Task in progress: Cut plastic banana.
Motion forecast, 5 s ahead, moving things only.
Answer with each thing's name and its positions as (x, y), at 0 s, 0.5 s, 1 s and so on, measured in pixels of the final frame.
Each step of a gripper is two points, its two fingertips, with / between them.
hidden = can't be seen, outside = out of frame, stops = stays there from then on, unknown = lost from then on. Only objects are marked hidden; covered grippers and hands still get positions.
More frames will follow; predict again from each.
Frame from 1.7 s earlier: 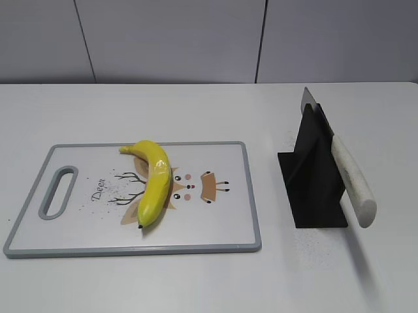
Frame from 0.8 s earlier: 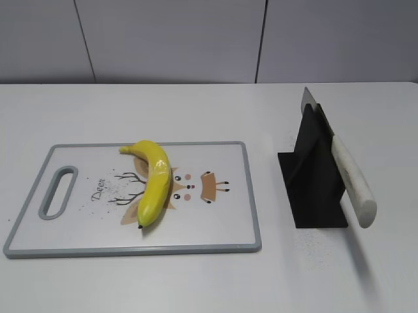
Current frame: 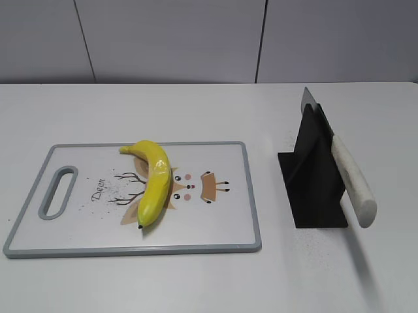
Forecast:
white-handled knife: (336, 151) (336, 151) (336, 151) (338, 147) (338, 132) (303, 100) (268, 68) (224, 79) (176, 112) (170, 112) (173, 149)
robot's left gripper: outside outside outside outside outside outside outside outside/(2, 66) (95, 95)/(93, 135) (112, 130)/(112, 134) (126, 164)/(126, 165)
robot's right gripper: outside outside (328, 189)/(370, 187) (335, 206)/(348, 206) (353, 180)/(367, 180) (376, 106)/(390, 105) (325, 73)/(334, 67) (255, 94)/(257, 87) (235, 122)/(235, 114) (231, 120)/(230, 112) (232, 153)/(231, 146)

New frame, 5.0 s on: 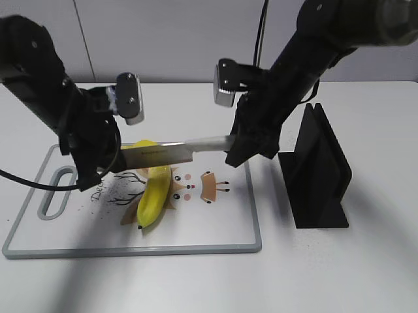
white-handled knife: (174, 153) (173, 136) (172, 119) (183, 120) (213, 86) (261, 73) (313, 83) (353, 98) (351, 123) (341, 148) (337, 154)
robot's left gripper: (127, 169)/(127, 170) (134, 186)/(134, 187) (122, 144)/(122, 144) (126, 120)/(126, 150) (55, 57)/(84, 78) outside outside outside outside stops
robot's right gripper: (232, 159)/(232, 151) (233, 178)/(233, 170) (235, 133)/(234, 124) (237, 127)/(236, 119) (253, 92)/(257, 87) (270, 72)/(279, 70) (333, 76)/(345, 77) (355, 120)/(368, 122) (355, 135)/(368, 137) (350, 174)/(364, 175) (347, 171)/(398, 168)

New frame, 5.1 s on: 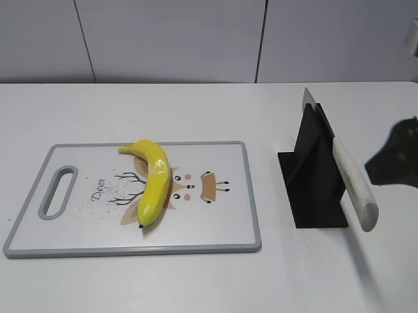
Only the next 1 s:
robot's right gripper: (371, 169)/outside outside outside

